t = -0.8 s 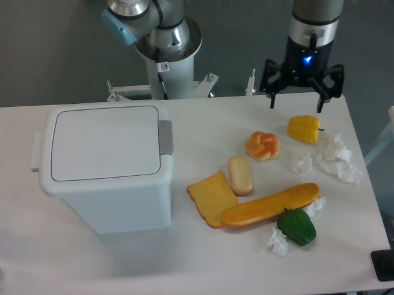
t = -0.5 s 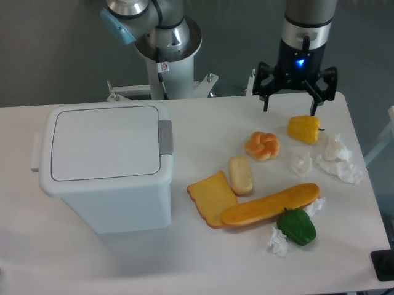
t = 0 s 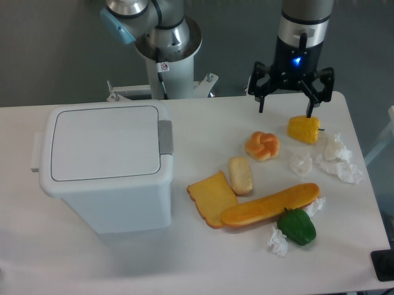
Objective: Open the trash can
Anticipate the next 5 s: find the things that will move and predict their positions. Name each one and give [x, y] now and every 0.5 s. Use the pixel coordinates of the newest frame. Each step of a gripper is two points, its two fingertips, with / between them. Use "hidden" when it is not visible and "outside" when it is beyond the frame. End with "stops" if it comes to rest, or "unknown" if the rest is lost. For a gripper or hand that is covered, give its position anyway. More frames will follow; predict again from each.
gripper: [306, 118]/[263, 112] [301, 123]/[257, 121] [274, 139]/[233, 140] [257, 146]/[216, 146] [235, 150]/[194, 150] [223, 149]/[182, 148] [212, 148]/[172, 145] stops

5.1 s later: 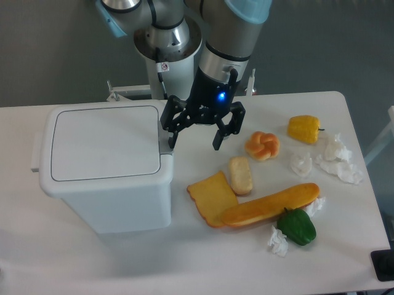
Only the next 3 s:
white trash can lid: [105, 143] [89, 125] [66, 118] [46, 121] stops
gripper: [213, 149]/[173, 146] [215, 149]/[174, 147] [215, 149]/[174, 147] [231, 145]/[189, 143] [255, 141]/[211, 137] [279, 135]/[236, 131] [294, 127]/[252, 121]

